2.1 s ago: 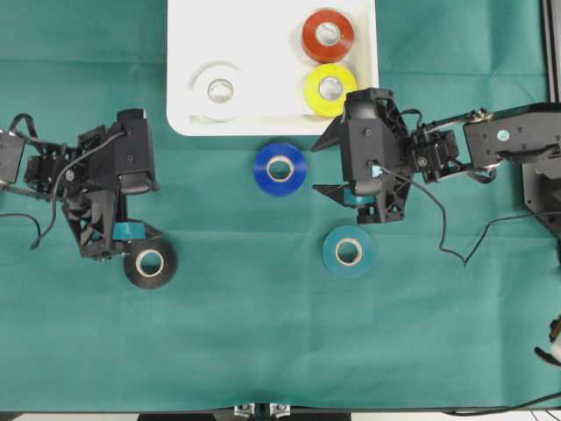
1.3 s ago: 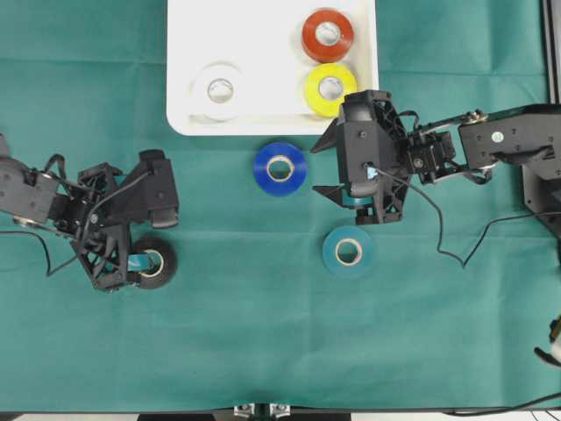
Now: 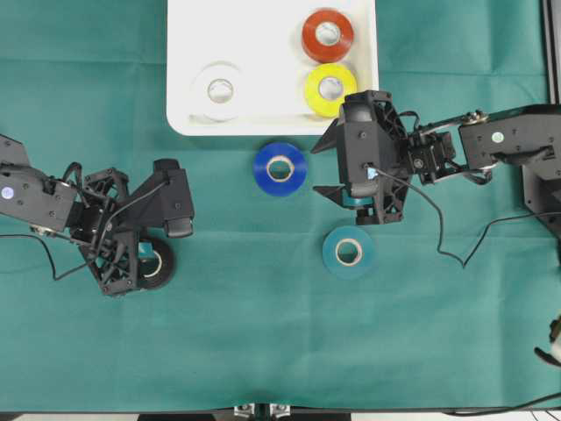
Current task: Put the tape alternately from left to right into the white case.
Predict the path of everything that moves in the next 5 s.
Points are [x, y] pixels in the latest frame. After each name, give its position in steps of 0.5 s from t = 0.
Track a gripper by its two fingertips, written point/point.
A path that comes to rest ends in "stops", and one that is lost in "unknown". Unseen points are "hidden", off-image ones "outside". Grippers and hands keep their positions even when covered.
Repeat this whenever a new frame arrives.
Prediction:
black tape roll: [148, 263] [161, 250] [175, 198] [191, 120] [206, 71] [215, 39] [215, 36] [218, 34] stops
robot's left gripper: [153, 245]/[154, 249] [162, 248]/[163, 251] [179, 179]/[180, 183] [188, 81]/[190, 84] [199, 31]/[201, 34] [214, 21]/[216, 24] [213, 17]/[215, 21] outside/[224, 41] [200, 8]/[216, 51] [207, 49]/[216, 95] [205, 102]/[206, 151]

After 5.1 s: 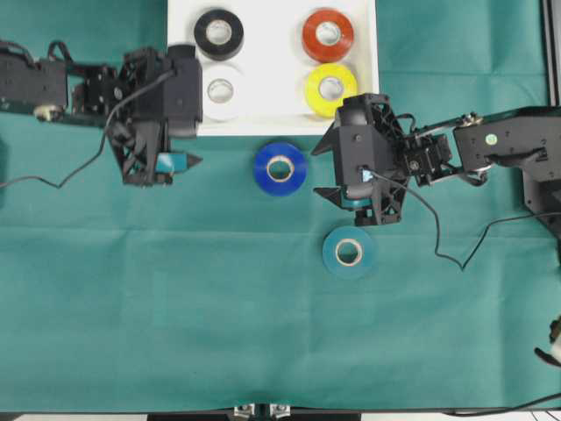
teal tape roll: [349, 252] [349, 252] [349, 252] [349, 252] [349, 252] [349, 252] [349, 252] [348, 251] [346, 248] [340, 235] [324, 185]
robot's left gripper: [204, 111]/[204, 160] [202, 135]/[198, 184] [202, 136]/[198, 184] [202, 138]/[198, 186] [201, 138]/[198, 186] [201, 138]/[198, 186] [201, 141]/[198, 189] stops
robot's right gripper: [317, 194]/[316, 150] [317, 194]/[316, 150] [321, 219]/[317, 174] [355, 245]/[349, 202] [359, 255]/[353, 212] [346, 258]/[341, 216] [345, 253]/[341, 212] [342, 240]/[341, 226] [341, 240]/[340, 225] [342, 236]/[340, 220] [324, 185]/[324, 169]

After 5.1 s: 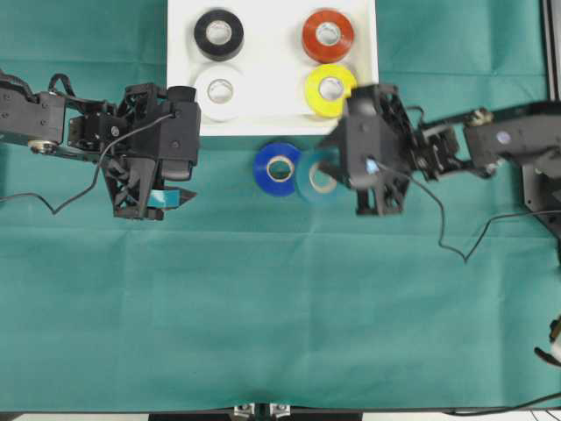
teal tape roll: [321, 177] [302, 115] [283, 53] [277, 36] [277, 28] stops
robot's left gripper: [202, 146]/[197, 194] [202, 148]/[197, 196] [202, 148]/[197, 196] [201, 148]/[197, 196] [201, 148]/[197, 196] [201, 148]/[197, 196] [201, 148]/[197, 196] [202, 148]/[197, 196] [204, 148]/[199, 196] [211, 150]/[206, 197] [232, 151]/[228, 199]
robot's right gripper: [320, 170]/[320, 154] [292, 93]/[295, 77] [282, 41]/[286, 26] [273, 21]/[277, 6] [275, 17]/[280, 3] [276, 27]/outside [279, 26]/outside [294, 74]/[301, 31] [319, 121]/[321, 76] [357, 155]/[356, 110] [365, 157]/[364, 112]

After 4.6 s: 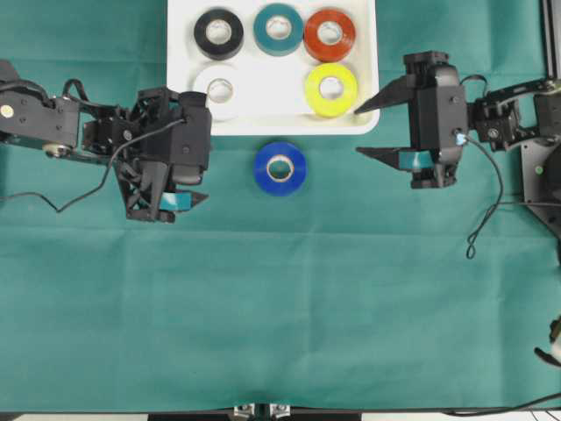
blue tape roll: [280, 168] [280, 168] [280, 168] [280, 168] [280, 168] [280, 168] [280, 168] [280, 168] [277, 168] [272, 168] [271, 135]
robot's left gripper: [213, 150]/[209, 197] [239, 151]/[234, 199] [270, 156]/[264, 202] [281, 159]/[275, 204] [282, 166]/[276, 210] [286, 169]/[280, 212] [285, 168]/[279, 210] [282, 181]/[280, 192] [279, 183]/[279, 187] [273, 185]/[273, 189] [272, 155]/[271, 159]
robot's right gripper: [361, 156]/[360, 111] [366, 157]/[364, 112] [369, 158]/[368, 114] [370, 162]/[368, 118] [371, 163]/[369, 119] [371, 163]/[369, 119] [372, 163]/[371, 120] stops

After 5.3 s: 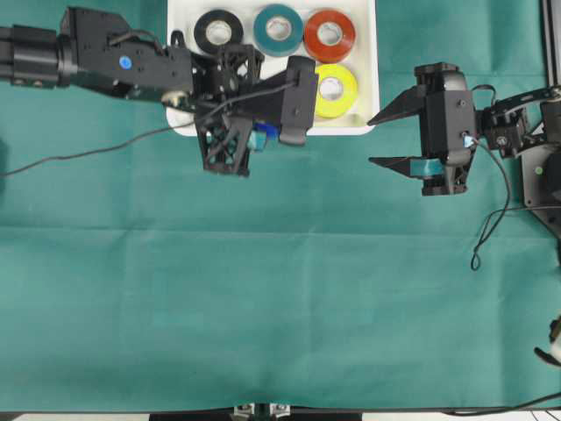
blue tape roll: [270, 113] [278, 80] [278, 73] [274, 78] stops
robot's left gripper: [272, 127]/[271, 132] [287, 94]/[286, 99] [288, 85]/[287, 89] [293, 63]/[284, 116] [290, 67]/[281, 121] [284, 115]/[268, 169] [265, 155]/[251, 209] [258, 160]/[248, 213] [261, 155]/[251, 210] [250, 150]/[240, 207] [236, 144]/[227, 201]
robot's right gripper: [375, 165]/[373, 121] [375, 165]/[373, 121] [375, 165]/[373, 121] [375, 165]/[374, 121] [375, 165]/[374, 121] [375, 165]/[374, 121] [374, 167]/[372, 124] [377, 172]/[375, 129] [378, 172]/[375, 129] [391, 170]/[388, 125] [416, 168]/[412, 121]

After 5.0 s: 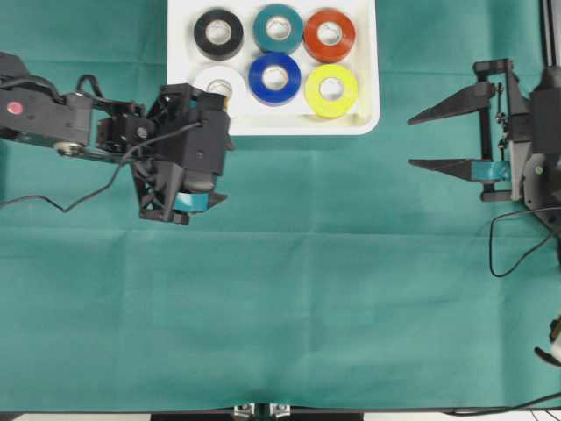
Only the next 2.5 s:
robot's left gripper: [236, 144]/[227, 201] [219, 138]/[211, 197] [198, 135]/[190, 195] [160, 121]/[154, 182] [130, 112]/[125, 174] [102, 107]/[98, 171]
robot's right gripper: [416, 168]/[412, 121] [432, 165]/[430, 117] [440, 162]/[438, 115] [442, 161]/[442, 113] stops

